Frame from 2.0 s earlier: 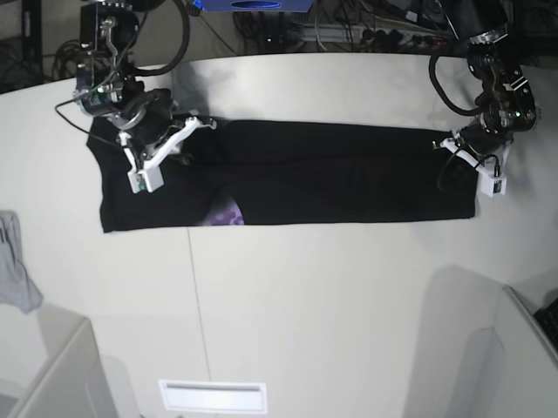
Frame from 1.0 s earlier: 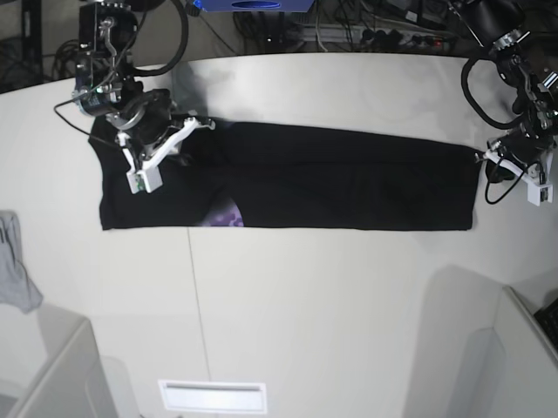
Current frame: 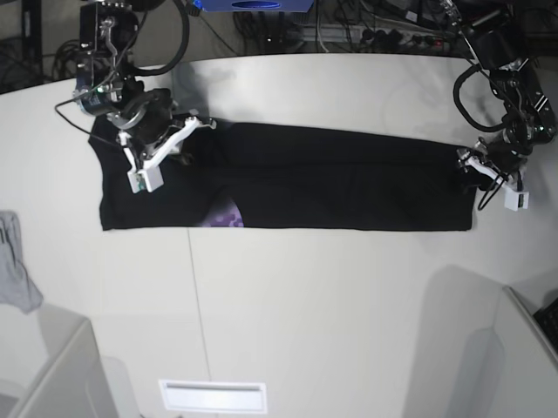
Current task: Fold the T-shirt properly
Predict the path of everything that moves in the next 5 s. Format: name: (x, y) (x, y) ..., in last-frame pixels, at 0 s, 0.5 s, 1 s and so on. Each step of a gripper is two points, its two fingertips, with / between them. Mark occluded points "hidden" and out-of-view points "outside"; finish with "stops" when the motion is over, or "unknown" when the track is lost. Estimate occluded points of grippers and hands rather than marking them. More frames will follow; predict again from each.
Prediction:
black T-shirt with purple and orange print: (281, 177) (282, 175) (310, 172) (283, 172) (269, 172) (265, 172) stops
robot's left gripper: (476, 187)/(451, 190) (466, 182)/(463, 183) (483, 186)/(480, 185) (378, 181)/(374, 180) (322, 183)/(318, 182) (307, 180)/(303, 178) (304, 182)/(301, 180) (312, 185)/(292, 177) (331, 207)/(324, 205) (485, 155)/(485, 155) (470, 159)/(470, 159)
robot's right gripper: (197, 169)/(197, 169) (175, 174)/(175, 174) (168, 174)/(167, 174) (169, 173)/(169, 173) (169, 172)/(169, 172) (169, 172)/(169, 172) (169, 172)/(169, 172) (171, 173)/(170, 173) (158, 174)/(158, 174) (141, 199)/(111, 191) (143, 188)/(118, 177)

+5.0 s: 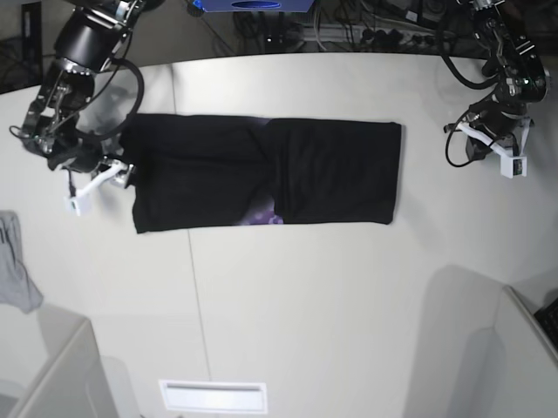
black T-shirt with purple and orange print: (264, 172) (264, 172) (260, 171) (246, 171) (268, 172) (291, 173) (310, 173) stops
robot's left gripper: (470, 159)/(470, 159) (436, 152)/(436, 152) (400, 158)/(400, 158) (349, 154)/(349, 154) (379, 165)/(379, 165) (386, 162)/(385, 162) (386, 160)/(386, 160) (387, 160)/(387, 160) (399, 143)/(398, 143) (430, 128)/(430, 128) (474, 122)/(474, 122)
robot's right gripper: (143, 188)/(118, 177) (178, 188)/(151, 181) (166, 187)/(162, 185) (148, 196)/(146, 195) (216, 208)/(213, 208) (277, 196)/(275, 197) (312, 194)/(309, 194) (325, 198)/(323, 198) (323, 198)/(318, 198) (351, 200)/(322, 203) (410, 164)/(382, 179)

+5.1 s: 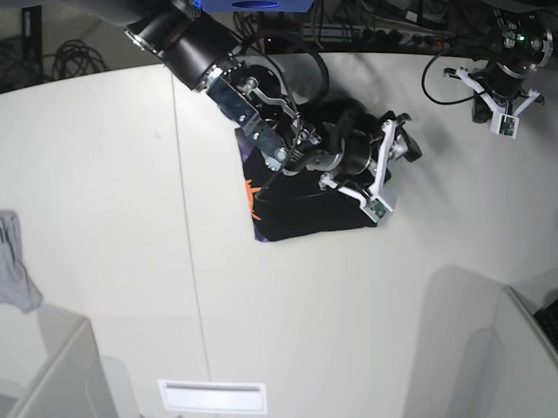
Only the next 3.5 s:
robot's left gripper: (474, 122)/(474, 122) (451, 111)/(451, 111) (424, 105)/(423, 105) (413, 61)/(413, 61) outside outside outside (358, 15)/(358, 15)
robot's right gripper: (419, 162)/(391, 180) (308, 203)/(307, 203) (197, 186)/(196, 186) (188, 78)/(188, 78) outside outside (189, 10)/(189, 10) (191, 12)/(191, 12)

